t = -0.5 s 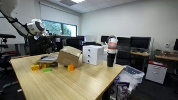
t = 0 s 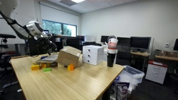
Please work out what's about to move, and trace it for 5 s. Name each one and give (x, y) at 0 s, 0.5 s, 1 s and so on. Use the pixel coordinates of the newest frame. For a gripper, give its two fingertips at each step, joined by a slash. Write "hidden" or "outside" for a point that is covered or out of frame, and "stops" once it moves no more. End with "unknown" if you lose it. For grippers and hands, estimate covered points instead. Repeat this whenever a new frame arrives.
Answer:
gripper: (57, 52)/(51, 55) (57, 53)/(54, 55) (56, 53)/(55, 54) (56, 48)/(56, 49) (57, 41)/(56, 42) (51, 49)/(47, 51) (51, 51)/(45, 54) (54, 51)/(48, 54) (57, 51)/(52, 55) (58, 52)/(54, 55) (58, 51)/(57, 52)

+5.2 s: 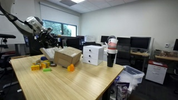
cardboard box: (65, 56) (66, 52) (68, 50) (68, 50) (70, 46) (73, 41) (70, 42) (67, 45) (64, 48) (64, 51) (65, 53)
yellow block: (35, 68) (35, 68) (35, 68) (35, 68) (35, 68) (35, 68) (33, 68) (31, 69) (28, 69) stops
light orange block: (43, 66) (43, 66) (44, 66) (44, 66) (45, 66) (45, 66) (43, 66) (40, 67) (38, 68) stops
blue block: (46, 58) (46, 58) (46, 58) (46, 58) (46, 58) (46, 58) (45, 58) (43, 59) (42, 59) stops
tan block: hidden hidden hidden hidden hidden (60, 60) (56, 60) (52, 60) (47, 61) stops
gripper: (59, 47)/(59, 48) (62, 39)/(62, 39) (64, 35)/(64, 36) (65, 34)/(65, 34) (65, 34)/(65, 34) (73, 26)/(73, 26) (75, 22)/(75, 23) (71, 29)/(71, 29) (70, 34)/(69, 34) (70, 38)/(68, 38) (66, 41)/(61, 41)

